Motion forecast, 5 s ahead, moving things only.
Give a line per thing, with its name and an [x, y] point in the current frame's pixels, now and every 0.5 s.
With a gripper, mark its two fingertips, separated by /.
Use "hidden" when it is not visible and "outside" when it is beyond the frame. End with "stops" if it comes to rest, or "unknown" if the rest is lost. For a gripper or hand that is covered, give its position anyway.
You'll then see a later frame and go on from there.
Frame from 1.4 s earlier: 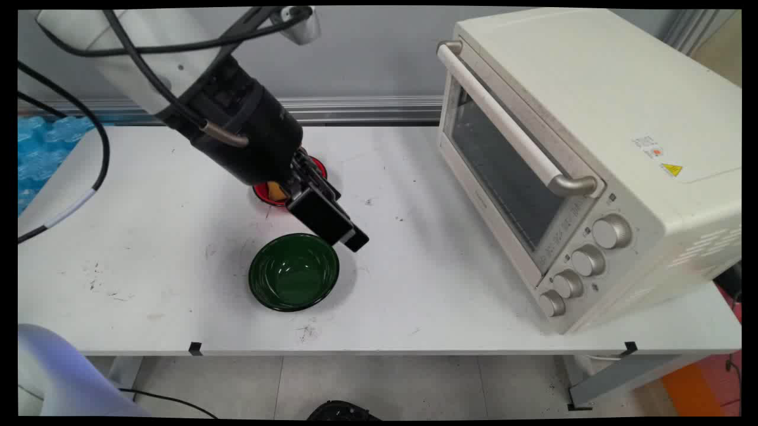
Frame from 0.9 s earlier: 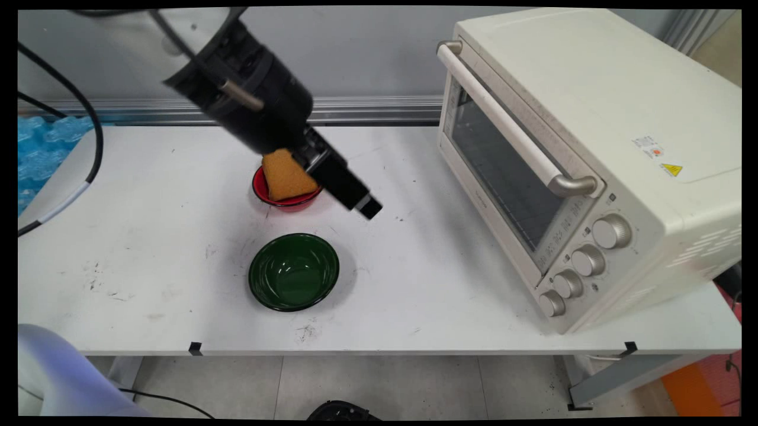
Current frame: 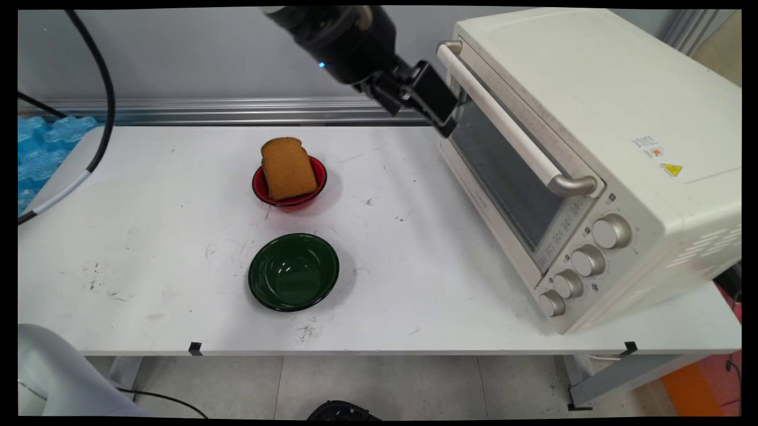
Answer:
black robot gripper: [449, 130]/[394, 111] [468, 97]/[412, 81] [480, 77]/[429, 58] [488, 67]/[443, 47] [490, 63]/[457, 46] [484, 63]/[469, 52] [484, 68]/[469, 59] [483, 73]/[468, 65] [481, 77]/[468, 71] [472, 85]/[459, 81] [459, 96]/[447, 92]

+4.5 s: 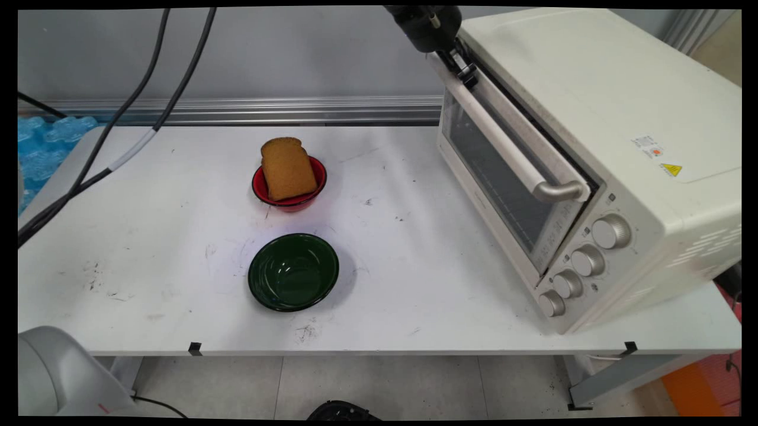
toaster oven door with handle: [499, 160] [491, 163] [481, 168] [473, 172] [466, 177] [457, 183] [449, 189] [443, 193] [439, 197] [437, 200] [435, 202]
black robot gripper: [473, 84]/[459, 80] [460, 95]/[447, 92] [446, 108]/[433, 106] [435, 118]/[422, 117] [426, 130]/[413, 128] [414, 143]/[399, 141] [401, 156]/[386, 153] [394, 163]/[376, 163] [391, 168]/[370, 170] [387, 174]/[365, 176] [384, 179]/[361, 182]

